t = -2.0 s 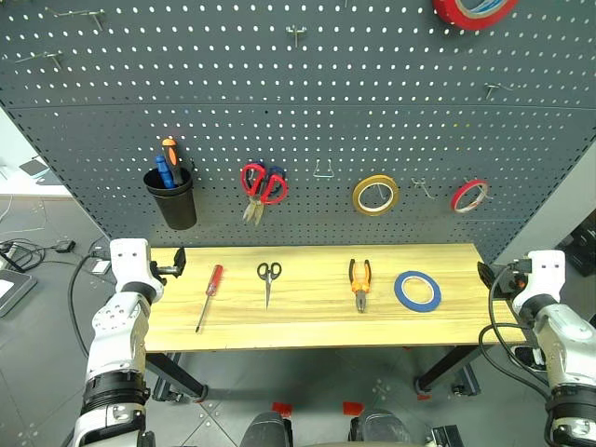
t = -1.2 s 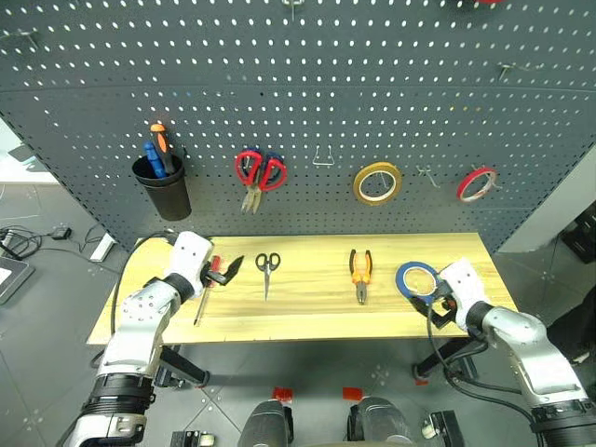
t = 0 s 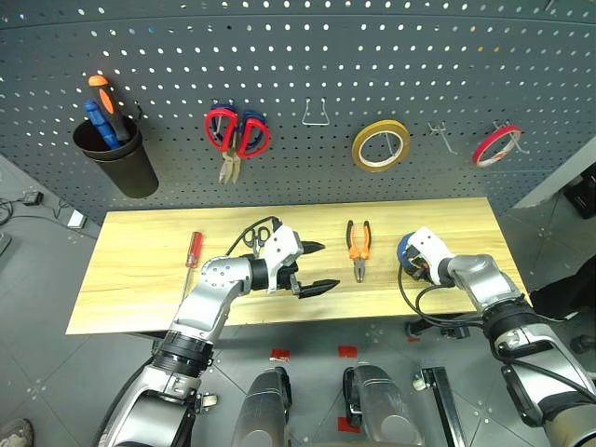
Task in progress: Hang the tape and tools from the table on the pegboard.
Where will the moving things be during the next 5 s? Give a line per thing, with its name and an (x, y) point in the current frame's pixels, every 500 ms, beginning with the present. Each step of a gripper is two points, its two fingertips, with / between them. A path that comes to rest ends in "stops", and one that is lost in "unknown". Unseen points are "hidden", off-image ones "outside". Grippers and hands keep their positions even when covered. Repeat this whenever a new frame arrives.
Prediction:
blue tape roll: (419, 253) (433, 201) (446, 149) (441, 141) (437, 146) (432, 152) (437, 151) (435, 151) (436, 150) (443, 152) (448, 153)
orange-handled pliers: (359, 249) (358, 249) (357, 249) (356, 248) (356, 248) (355, 248) (353, 247) (336, 233) (313, 183) (314, 103) (311, 41)
left gripper: (341, 280)/(326, 246) (342, 259)/(322, 225) (343, 237)/(318, 204) (329, 239)/(305, 206) (305, 249)/(285, 216) (282, 259)/(265, 226) (279, 260)/(261, 229) (266, 252)/(242, 226) (256, 232)/(223, 212) (277, 210)/(244, 187) (293, 194)/(259, 168)
right gripper: (410, 267)/(421, 257) (413, 222)/(424, 213) (416, 177)/(427, 168) (397, 186)/(413, 179) (371, 218)/(396, 214) (345, 250)/(379, 248) (343, 255)/(364, 254) (332, 241)/(341, 240) (306, 197)/(316, 194) (306, 125)/(316, 121) (301, 71)/(312, 66)

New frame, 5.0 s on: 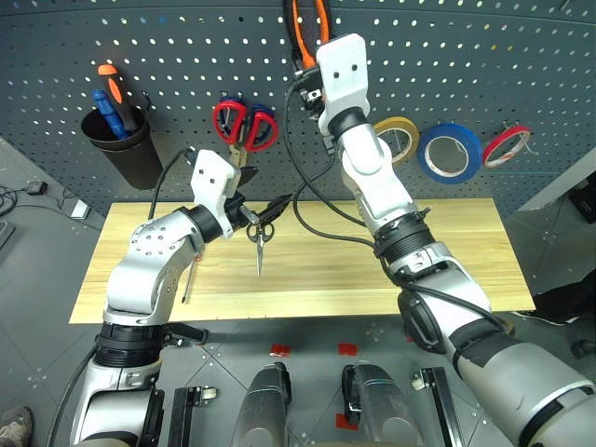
orange-handled pliers: (311, 41) (325, 70) (340, 100) (340, 99) (340, 99) (334, 99) stops
small black scissors: (261, 243) (261, 243) (261, 243) (261, 242) (261, 243) (258, 245) (247, 232) (232, 167) (233, 140) (226, 144) (229, 140)
left gripper: (293, 194)/(259, 168) (284, 204)/(248, 182) (274, 214)/(237, 197) (266, 246)/(228, 234) (265, 263)/(231, 256) (257, 260)/(243, 257) (243, 245)/(237, 242) (230, 183)/(223, 180) (231, 158)/(225, 156) (224, 163)/(218, 161) (231, 218)/(188, 218)
right gripper: (301, 71)/(312, 66) (301, 105)/(327, 95) (302, 139)/(343, 124) (287, 211)/(319, 186) (277, 258)/(304, 227) (286, 265)/(312, 233) (294, 248)/(321, 211) (283, 232)/(311, 184) (281, 210)/(313, 163) (280, 197)/(314, 152) (277, 214)/(309, 171)

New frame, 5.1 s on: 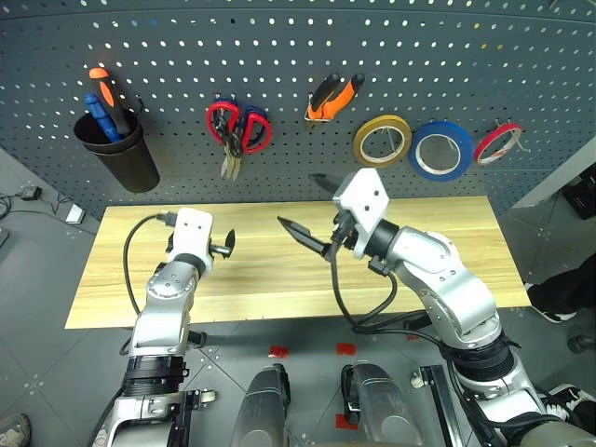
blue tape roll: (441, 150) (445, 150) (445, 145) (444, 143) (447, 145) (452, 149) (450, 152) (441, 152) (433, 155) (429, 167) (425, 179)
orange-handled pliers: (332, 99) (335, 96) (333, 91) (331, 89) (336, 90) (345, 93) (344, 96) (335, 97) (329, 103) (331, 119) (333, 135)
small black scissors: (230, 140) (231, 134) (228, 130) (226, 130) (230, 130) (238, 130) (239, 131) (232, 134) (229, 141) (239, 152) (249, 163)
red-handled screwdriver: hidden (191, 259) (187, 257) (181, 255) (139, 183) (95, 88) (69, 34) (71, 49) (98, 97) (132, 119) (166, 141)
left gripper: (233, 229)/(182, 229) (204, 247)/(155, 247) (198, 254)/(162, 254) (187, 254)/(174, 252) (147, 191)/(134, 188) (106, 96)/(86, 92) (82, 26)/(57, 23) (75, 19)/(43, 17) (97, 78)/(56, 74) (143, 153)/(99, 151) (188, 227)/(142, 228)
right gripper: (277, 217)/(308, 175) (270, 260)/(297, 226) (266, 256)/(294, 226) (269, 249)/(296, 213) (265, 238)/(289, 192) (259, 206)/(289, 164) (252, 177)/(288, 139) (244, 177)/(281, 136) (263, 189)/(300, 152) (314, 218)/(350, 194) (364, 247)/(401, 236)

